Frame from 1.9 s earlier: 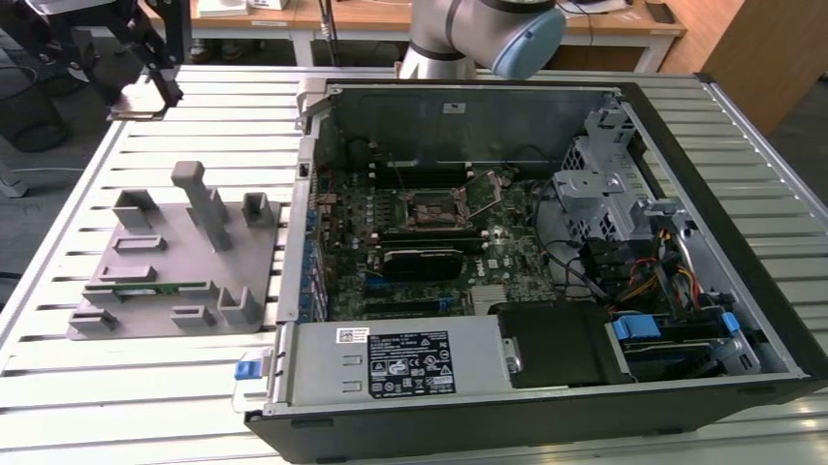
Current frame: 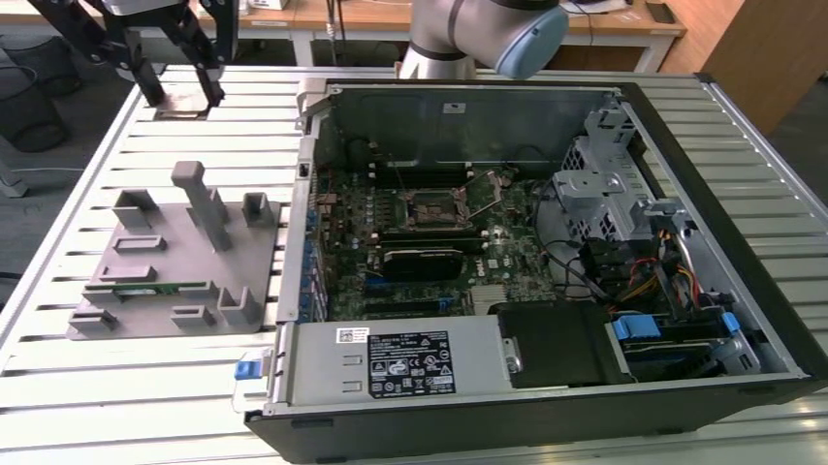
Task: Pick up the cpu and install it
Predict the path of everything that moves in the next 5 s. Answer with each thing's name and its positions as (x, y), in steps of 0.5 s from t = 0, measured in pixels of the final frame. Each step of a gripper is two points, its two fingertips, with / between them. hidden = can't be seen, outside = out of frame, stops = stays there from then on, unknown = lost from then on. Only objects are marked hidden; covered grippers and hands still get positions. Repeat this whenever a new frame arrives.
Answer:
square silver CPU: (182, 102) (195, 102) (208, 102) (221, 102) (232, 102) (240, 102) (249, 102) (258, 102) (266, 102) (275, 102) (285, 102)
gripper: (219, 111)/(169, 110) (235, 111)/(186, 110) (246, 111)/(197, 111) (255, 111)/(206, 111) (264, 111)/(215, 111) (272, 111)/(224, 111) (280, 111)/(232, 111) (288, 111)/(240, 111) (297, 111)/(249, 111) (306, 111)/(258, 111) (314, 111)/(267, 111)

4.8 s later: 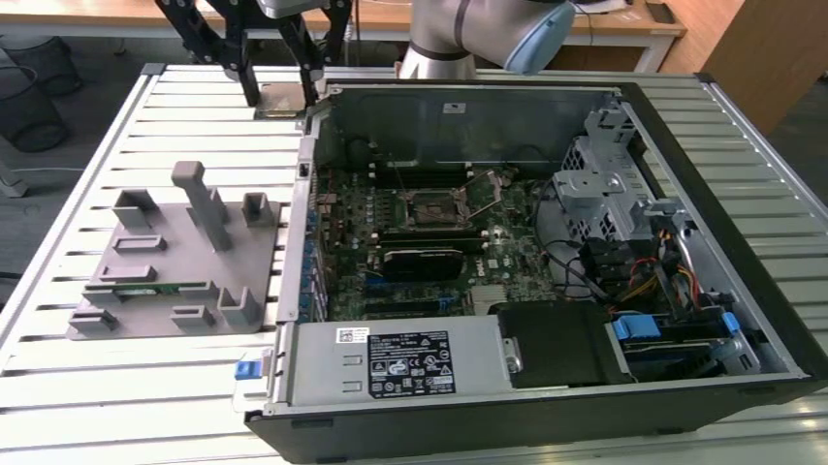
square silver CPU: (281, 102) (290, 101) (301, 101) (314, 100) (327, 100) (340, 100) (353, 99) (364, 99) (375, 98) (386, 97) (397, 95)
gripper: (311, 111)/(263, 111) (320, 111)/(272, 111) (329, 111)/(281, 111) (339, 111)/(292, 111) (350, 111)/(303, 110) (364, 110)/(317, 110) (379, 110)/(333, 109) (391, 109)/(345, 109) (402, 109)/(356, 109) (414, 108)/(368, 108) (422, 105)/(377, 105)

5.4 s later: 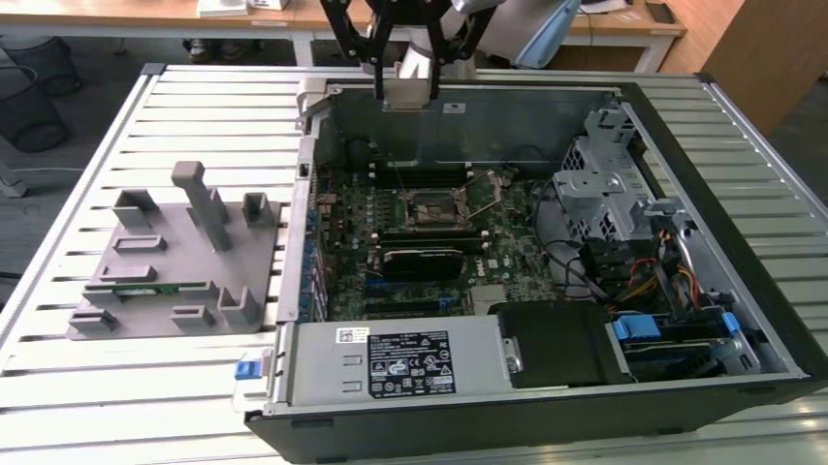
square silver CPU: (406, 94) (418, 93) (431, 93) (437, 93) (441, 94) stops
gripper: (429, 104)/(384, 103) (439, 102)/(395, 102) (452, 101)/(408, 101) (458, 102)/(415, 101) (461, 103)/(417, 101) (462, 105)/(418, 102) (462, 108)/(419, 102) stops

